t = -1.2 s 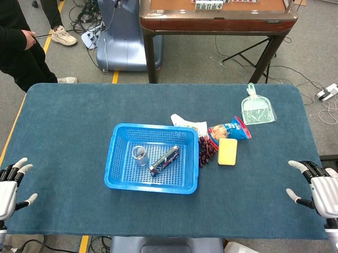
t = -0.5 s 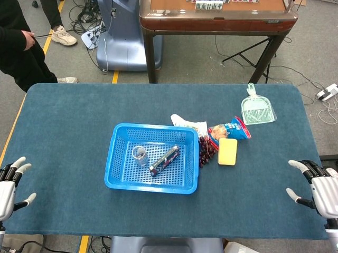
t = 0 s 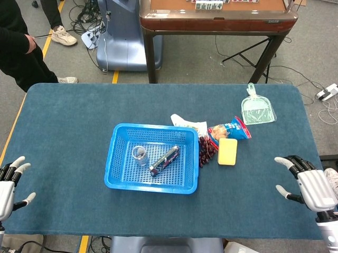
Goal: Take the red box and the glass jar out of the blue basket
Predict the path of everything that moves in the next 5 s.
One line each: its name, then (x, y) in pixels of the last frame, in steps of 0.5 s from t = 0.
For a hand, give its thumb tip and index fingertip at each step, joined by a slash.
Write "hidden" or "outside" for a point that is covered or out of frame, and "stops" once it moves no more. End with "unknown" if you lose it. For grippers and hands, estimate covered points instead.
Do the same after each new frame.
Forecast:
red and black box: (164, 161) (164, 161) (164, 161) (164, 161) (161, 159) (162, 149) (201, 137) (226, 162) (228, 173) (224, 171) (224, 171)
left robot hand: (35, 193)/(30, 164) (32, 195)/(27, 165) (29, 196)/(24, 167) (26, 197)/(21, 168) (24, 198)/(18, 169) (24, 198)/(19, 171) (27, 197)/(21, 170) (30, 197)/(26, 169) stops
right robot hand: (277, 186)/(275, 159) (229, 176)/(216, 152) (196, 170)/(180, 150) (173, 166)/(156, 148) (167, 164)/(153, 148) (169, 151)/(162, 139) (206, 140)/(201, 126) (229, 164)/(224, 152) (234, 172)/(221, 151) (219, 163)/(199, 129) (178, 165)/(153, 135)

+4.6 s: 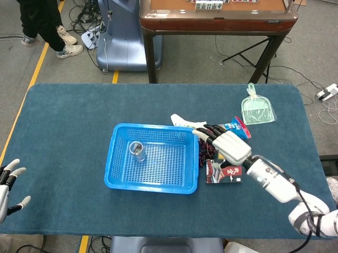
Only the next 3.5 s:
clear glass jar: (137, 151) (137, 151) (137, 151) (136, 149) (152, 131) (204, 123) (247, 133) (253, 146)
left robot hand: (30, 197)/(26, 169) (31, 197)/(26, 168) (24, 198)/(19, 170) (21, 198)/(14, 171) (21, 198)/(14, 170) (25, 197)/(19, 169) (30, 196)/(25, 169) (30, 196)/(26, 169)
right robot hand: (212, 164)/(193, 131) (170, 166)/(144, 136) (150, 162)/(126, 135) (139, 158)/(124, 137) (153, 139)/(143, 123) (204, 129)/(198, 113) (247, 139)/(243, 123) (252, 151)/(247, 127)

